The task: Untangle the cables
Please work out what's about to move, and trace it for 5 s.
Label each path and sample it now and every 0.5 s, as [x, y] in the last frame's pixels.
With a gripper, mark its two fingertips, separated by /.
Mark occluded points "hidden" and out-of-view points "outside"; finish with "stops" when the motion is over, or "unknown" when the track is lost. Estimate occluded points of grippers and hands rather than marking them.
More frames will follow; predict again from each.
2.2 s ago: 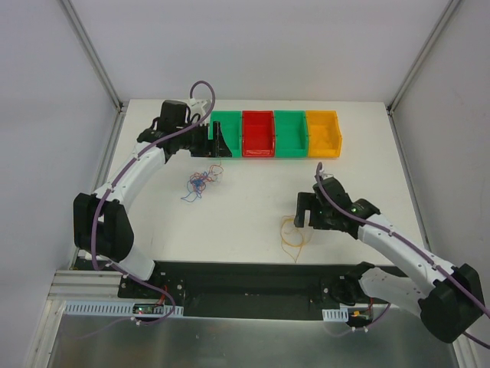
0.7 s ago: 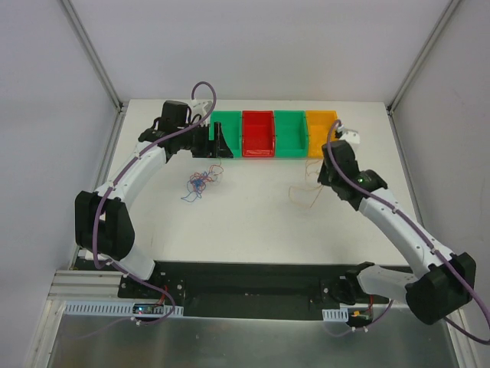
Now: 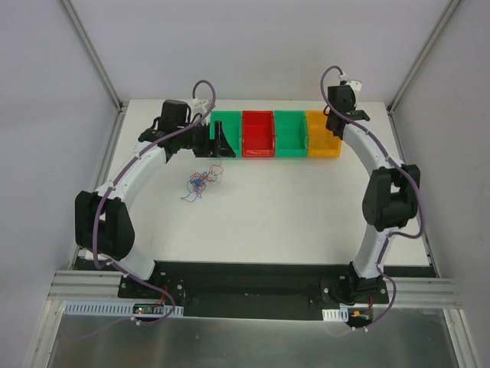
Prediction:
white cable: [211, 176] [211, 176] [211, 176] [211, 176] [211, 176] [211, 176] [211, 176] [211, 176] [211, 176] [229, 174] [248, 148]
blue cable: [194, 189] [194, 189] [194, 189] [194, 189] [194, 189] [194, 189] [194, 189] [194, 189] [194, 189] [220, 196] [237, 175]
red cable: [206, 178] [206, 178] [206, 178] [206, 178] [206, 178] [206, 178] [206, 178] [205, 178] [205, 179] [229, 189] [237, 174]
blue cable: [198, 182] [198, 182] [198, 182] [198, 182] [198, 182] [198, 182] [198, 182] [198, 182] [198, 182] [226, 190] [239, 172]
robot's left gripper: [222, 154]/[236, 154] [226, 159]/[239, 158] [232, 162]/[244, 161] [234, 163]/[246, 162] [230, 162]/[243, 160] [183, 151]/[195, 141] [188, 159]/[196, 147] [191, 159]/[198, 147] [191, 158]/[198, 146] [221, 181]/[231, 171] [229, 189]/[237, 182]
robot's right gripper: [340, 125]/[340, 125] [332, 131]/[332, 131] [334, 117]/[334, 117] [326, 131]/[333, 132] [316, 111]/[338, 116] [213, 166]/[232, 161] [216, 171]/[223, 170] [210, 167]/[215, 166] [212, 171]/[213, 171] [227, 163]/[227, 163] [249, 133]/[249, 133]

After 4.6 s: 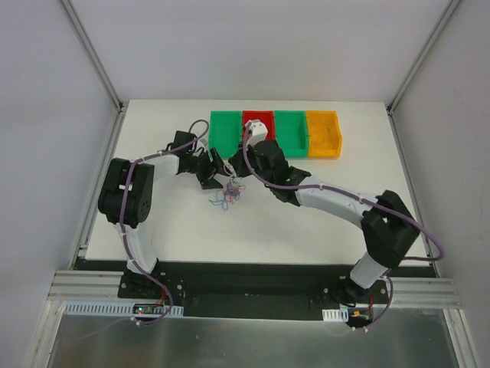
white cable: [232, 173] [251, 144] [252, 143] [251, 153] [272, 143] [290, 140] [295, 138] [295, 138] hidden hidden hidden
blue cable: [224, 197] [240, 172] [247, 170] [267, 186] [250, 182] [243, 179] [241, 177] stops
red cable: [233, 190] [238, 171] [246, 171] [267, 189] [253, 192] [247, 189] stops
blue cable: [230, 192] [240, 169] [246, 167] [257, 179] [248, 183] [242, 182] [240, 180] stops
robot's left gripper: [223, 185]/[233, 175] [229, 188]/[239, 180] [222, 138]/[236, 142] [259, 171]/[263, 173] [241, 174]/[242, 174] [235, 173]/[236, 173] [235, 170]/[236, 169] stops
robot's right gripper: [230, 159]/[230, 159] [252, 125]/[252, 125] [254, 121]/[254, 121] [245, 131]/[245, 131] [273, 133]/[273, 133] [294, 125]/[294, 125] [292, 113]/[292, 113] [278, 124]/[294, 123] [253, 154]/[265, 148] [242, 150]/[253, 148] [245, 151]/[245, 151]

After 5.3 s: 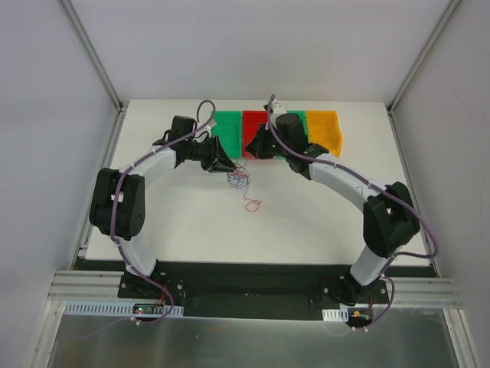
blue cable: [239, 176] [251, 170] [257, 167] [252, 171] [256, 151] [259, 184] [259, 194] [254, 193] [247, 195] stops
red cable: [244, 186] [254, 184] [257, 182] [251, 184] [256, 187] [244, 194] [238, 195] stops
blue cable: [238, 179] [250, 176] [257, 175] [253, 179] [256, 190] [244, 189] [239, 187] [235, 189] [231, 193] stops
robot's left gripper: [234, 169]/[237, 167] [235, 151]/[242, 151] [248, 156]/[253, 170] [250, 163]/[255, 175] [257, 175]/[259, 177] [249, 174]/[251, 175] [240, 181]/[243, 180] [239, 169]/[242, 169] [239, 169]/[242, 169] [237, 170]/[241, 169] [232, 167]/[239, 166]
robot's right gripper: [246, 148]/[246, 148] [257, 137]/[257, 137] [260, 137]/[260, 137] [244, 144]/[244, 144] [258, 96]/[258, 96] [325, 48]/[325, 48] [340, 76]/[340, 76] [264, 174]/[283, 170] [242, 176]/[260, 172] [235, 200]/[251, 196] [217, 212]/[230, 206]

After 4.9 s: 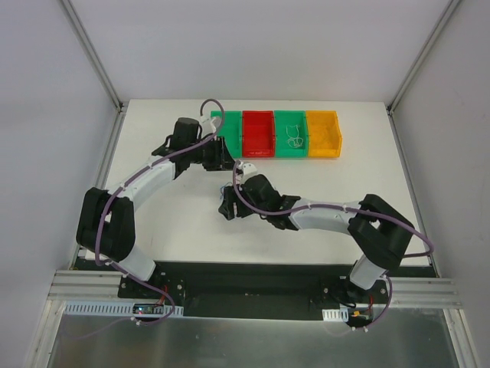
blue cable: [247, 195] [244, 195] [258, 199] [271, 205] [266, 188] [275, 152] [283, 109] [259, 105] [259, 126] [258, 134] [258, 136]
red cable: [237, 195] [237, 196] [255, 198] [274, 204] stops
blue cable: [230, 193] [235, 197] [254, 203] [272, 209] stops
robot's left gripper: [234, 167]/[239, 167] [234, 169]/[241, 168] [248, 159]/[253, 162] [262, 173]/[264, 182] [257, 172]/[262, 179] [232, 157]/[242, 162] [206, 146]/[220, 148] [207, 147]/[219, 147] [208, 147]/[220, 147] [213, 151]/[224, 150] [216, 149]/[229, 148]
robot's right gripper: [219, 210]/[235, 204] [225, 210]/[225, 210] [260, 177]/[260, 177] [263, 173]/[263, 173] [256, 174]/[256, 174] [297, 82]/[297, 82] [269, 62]/[269, 62] [256, 63]/[256, 63] [253, 96]/[253, 96] [255, 115]/[257, 115] [255, 127]/[272, 125]

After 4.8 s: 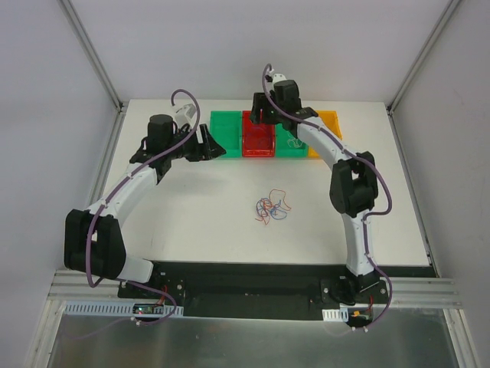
red cable: [273, 206] [273, 206] [273, 206] [271, 206] [263, 202] [264, 195] [253, 176] [270, 155] [275, 133] [238, 145] [228, 115]
blue cable: [270, 209] [270, 209] [270, 209] [269, 208] [259, 203] [266, 205] [250, 194] [249, 206] [249, 217] stops
robot's left gripper: [212, 151]/[226, 151] [239, 156]/[251, 158] [246, 168]/[255, 172] [231, 156]/[240, 159] [238, 157]/[246, 159] [264, 170]/[262, 177] [266, 180]/[268, 181] [253, 189]/[256, 186] [234, 170]/[239, 166] [201, 149]/[208, 146] [197, 151]/[204, 147]
robot's right gripper: [250, 118]/[265, 117] [262, 183]/[279, 180] [260, 207]/[272, 200] [263, 203]/[265, 202] [263, 188]/[263, 188] [262, 169]/[262, 169] [252, 145]/[252, 145] [281, 96]/[281, 96] [278, 98]/[278, 98] [239, 84]/[239, 84] [223, 60]/[223, 60]

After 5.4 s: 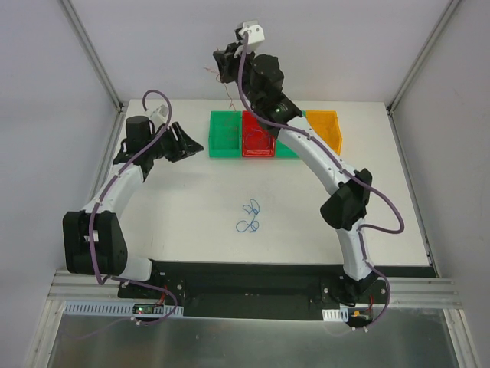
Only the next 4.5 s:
red cable: [226, 96] [227, 136] [227, 139] [227, 139] [226, 139] [225, 140] [225, 140] [224, 142] [222, 141] [220, 141]
robot's left gripper: [195, 150]/[202, 147] [195, 149]/[201, 145] [195, 149]/[201, 144] [195, 149]/[202, 144] [196, 126]/[204, 123] [194, 130]/[203, 128] [200, 142]/[210, 141] [201, 144]/[211, 142] [200, 144]/[210, 142] [189, 144]/[200, 141]
robot's right gripper: [216, 53]/[216, 53] [221, 112]/[221, 112] [217, 120]/[217, 120] [205, 119]/[205, 119] [204, 116]/[204, 116] [209, 121]/[209, 121] [220, 124]/[220, 124] [220, 120]/[230, 117] [217, 128]/[234, 122] [212, 147]/[229, 144]

